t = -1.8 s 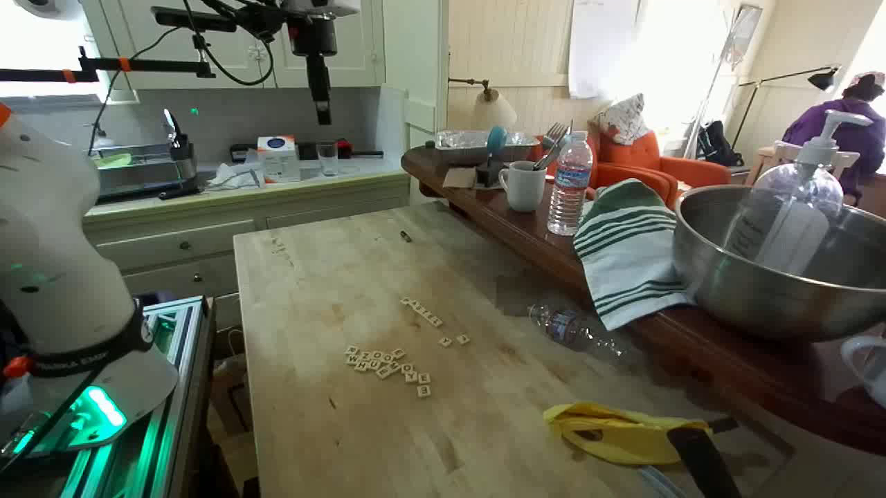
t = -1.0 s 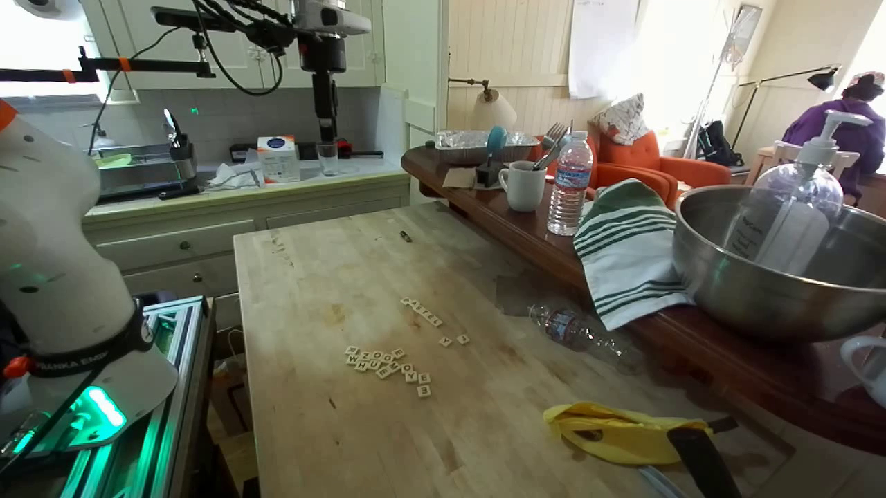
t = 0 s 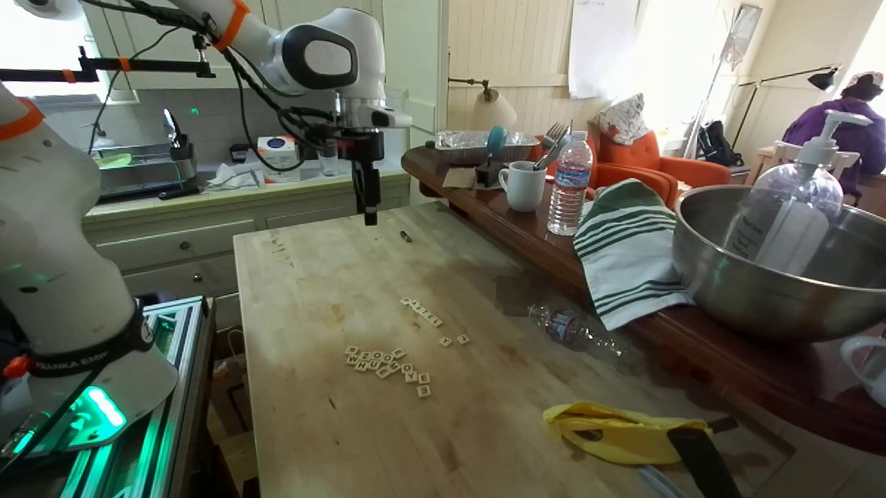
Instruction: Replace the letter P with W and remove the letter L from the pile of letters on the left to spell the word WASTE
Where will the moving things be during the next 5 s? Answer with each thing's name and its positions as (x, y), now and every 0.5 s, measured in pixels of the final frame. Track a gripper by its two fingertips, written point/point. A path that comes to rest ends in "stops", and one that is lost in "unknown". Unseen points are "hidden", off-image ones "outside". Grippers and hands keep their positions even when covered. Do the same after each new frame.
cream letter tile P: (406, 302) (406, 302) (406, 302) (406, 302) (406, 302) (406, 302) (404, 302) (399, 309) (393, 327) (393, 335) (393, 342)
gripper: (372, 225)/(364, 214) (383, 242)/(370, 229) (383, 263)/(368, 249) (391, 291)/(381, 282) (397, 295)/(396, 295) (404, 297)/(404, 297) (402, 299)/(402, 299) (397, 301)/(397, 301) (391, 328)/(391, 328) (386, 346)/(386, 346) (377, 344)/(377, 344)

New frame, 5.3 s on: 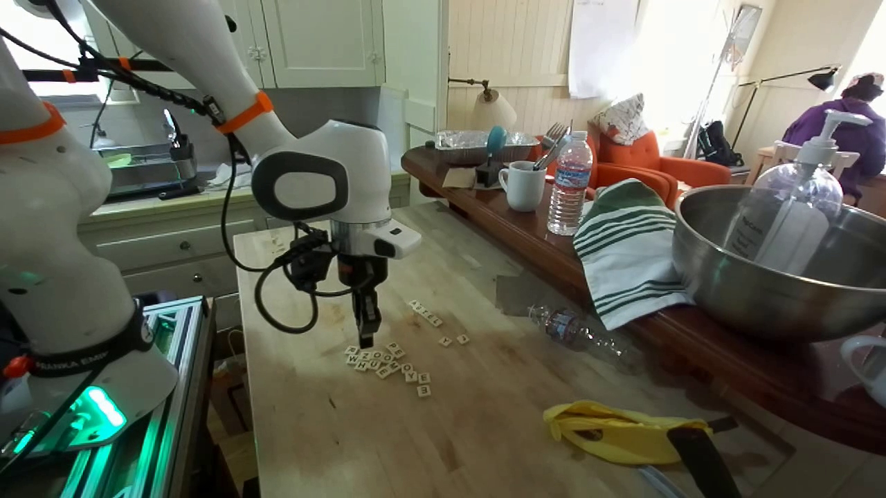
cream letter tile W: (353, 360) (353, 360) (353, 360) (354, 360) (358, 354) (362, 348) (365, 340) (371, 330) (379, 320) (385, 315) (391, 310)
gripper: (367, 346)/(367, 346) (362, 352)/(362, 352) (357, 358)/(357, 358) (357, 358)/(357, 357) (362, 350)/(362, 350) (366, 347)/(366, 346) (367, 338)/(367, 338) (374, 327)/(374, 326) (382, 318)/(382, 318) (387, 312)/(387, 312) (394, 307)/(394, 307)

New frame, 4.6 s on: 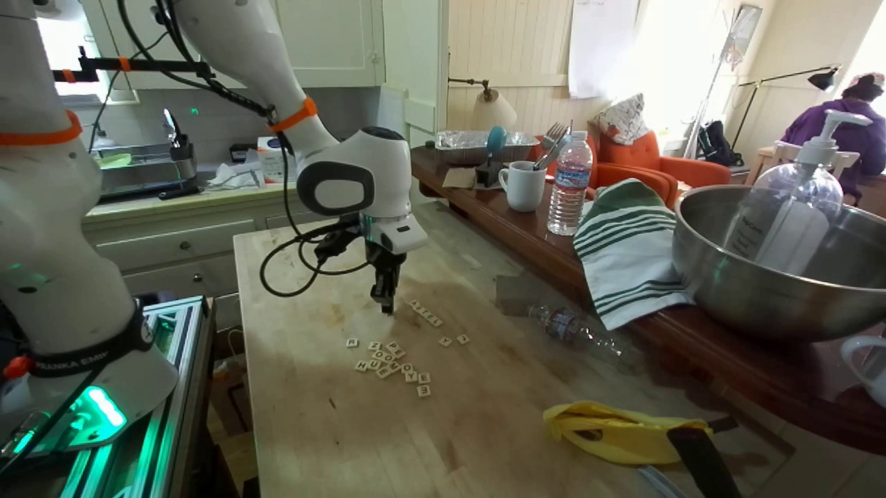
cream letter tile W: (386, 314) (393, 309) (397, 306) (401, 303) (403, 302) (406, 301) (408, 300) (408, 299) (408, 299) (408, 299) hidden
gripper: (388, 311)/(388, 311) (395, 306)/(396, 306) (400, 302)/(400, 302) (403, 302)/(404, 302) (405, 302)/(405, 301) (409, 300)/(409, 300) (410, 298)/(410, 298) (415, 284)/(415, 284) (421, 296)/(422, 296) (425, 307)/(426, 307) (432, 315)/(432, 315)

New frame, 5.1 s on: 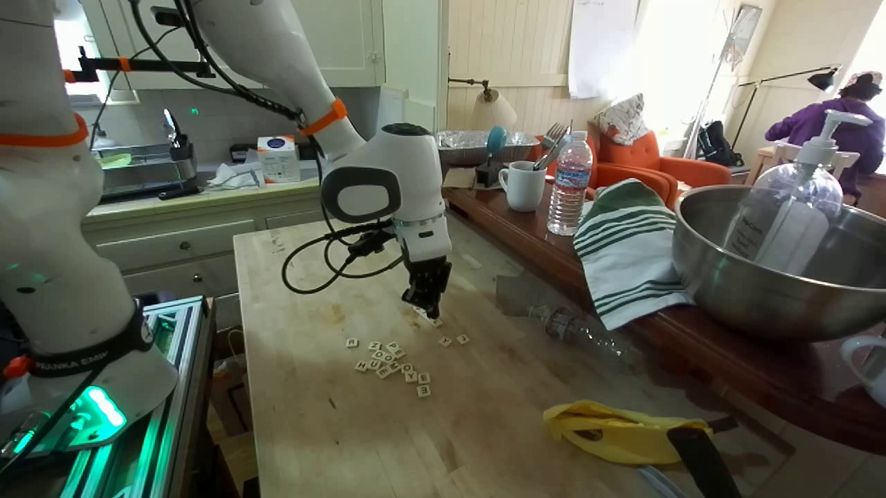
gripper: (433, 316)/(433, 316) (434, 323)/(435, 323) (435, 325)/(435, 324) (434, 328)/(435, 327) (437, 338)/(437, 338) (434, 352)/(434, 352) (429, 352)/(430, 351) (432, 333)/(432, 333) (437, 328)/(437, 328) (436, 333)/(436, 333) (435, 325)/(435, 325)

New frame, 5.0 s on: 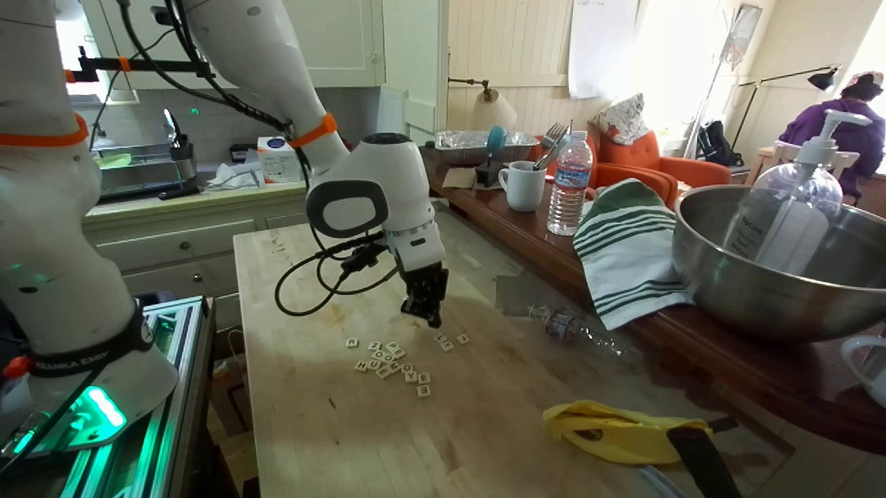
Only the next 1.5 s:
gripper: (435, 325)/(435, 325) (426, 314)/(429, 306) (419, 316)/(420, 293) (423, 313)/(414, 290)

